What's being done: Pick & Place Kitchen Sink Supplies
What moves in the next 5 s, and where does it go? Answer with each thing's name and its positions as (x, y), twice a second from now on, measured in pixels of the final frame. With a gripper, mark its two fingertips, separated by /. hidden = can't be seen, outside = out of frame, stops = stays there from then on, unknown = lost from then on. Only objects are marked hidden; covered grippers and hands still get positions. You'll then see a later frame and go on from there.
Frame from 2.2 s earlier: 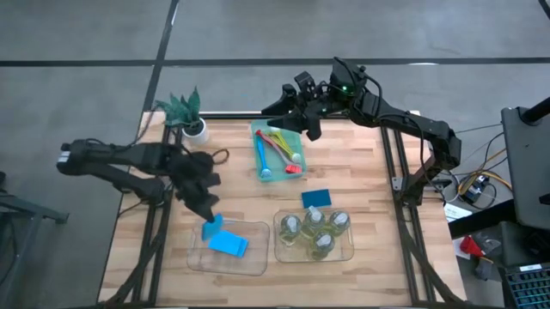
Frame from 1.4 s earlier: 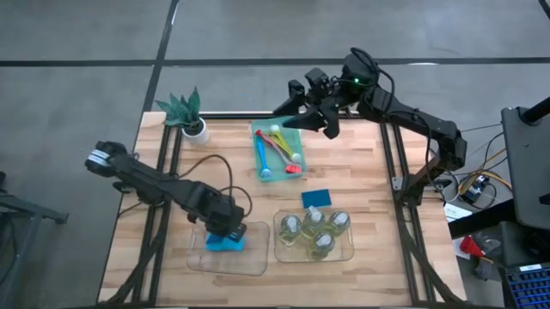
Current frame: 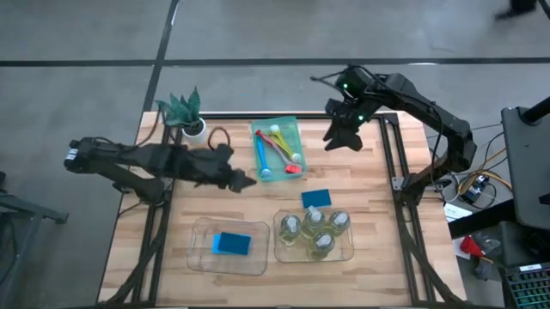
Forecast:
blue sponge: (316, 198) (316, 198) (316, 198) (316, 198) (317, 197) (317, 193) (318, 178) (302, 164) (275, 151) (251, 141) (247, 152)
robot's left gripper: (248, 180)/(255, 182) (251, 170)/(257, 173) (249, 166)/(255, 169) (248, 166)/(255, 169) (248, 167)/(254, 169) (247, 166)/(254, 169) (247, 164)/(254, 167) (249, 152)/(255, 157) (236, 133)/(242, 137) (234, 135)/(239, 138) (234, 143)/(236, 144)
robot's right gripper: (324, 149)/(322, 142) (338, 171)/(337, 163) (328, 180)/(328, 172) (326, 195)/(324, 186) (324, 195)/(323, 187) (326, 190)/(326, 190) (330, 177)/(330, 177) (321, 147)/(321, 147) (287, 137)/(287, 137) (266, 139)/(266, 139) (264, 145)/(264, 145)

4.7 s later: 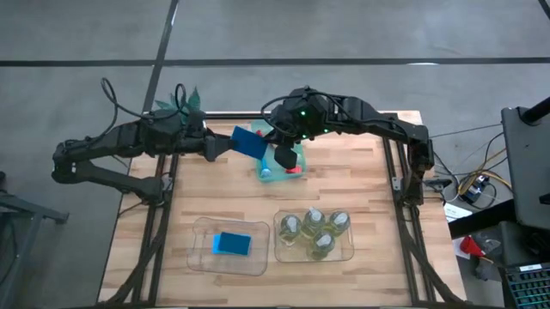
blue sponge: (248, 142) (245, 158) (238, 190) (234, 222) (229, 237) (225, 239) stops
robot's left gripper: (233, 139)/(238, 142) (235, 147)/(236, 147) (224, 187)/(225, 187) (224, 226)/(225, 226) (225, 235)/(227, 236) (221, 238)/(225, 238) (215, 230)/(223, 229) (223, 185)/(224, 186) (229, 163)/(229, 163) (233, 162)/(233, 162) (215, 162)/(215, 162)
robot's right gripper: (264, 140)/(264, 140) (264, 147)/(264, 147) (278, 142)/(280, 133) (282, 121)/(284, 110) (284, 118)/(285, 109) (283, 117)/(284, 109) (282, 117)/(283, 111) (271, 131)/(271, 131) (266, 147)/(266, 147) (295, 154)/(295, 154) (322, 166)/(322, 166)

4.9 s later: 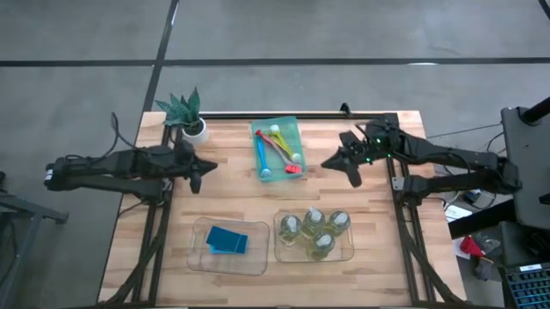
robot's right gripper: (319, 164)/(319, 164) (335, 170)/(335, 170) (343, 171)/(343, 171) (344, 177)/(344, 177) stops

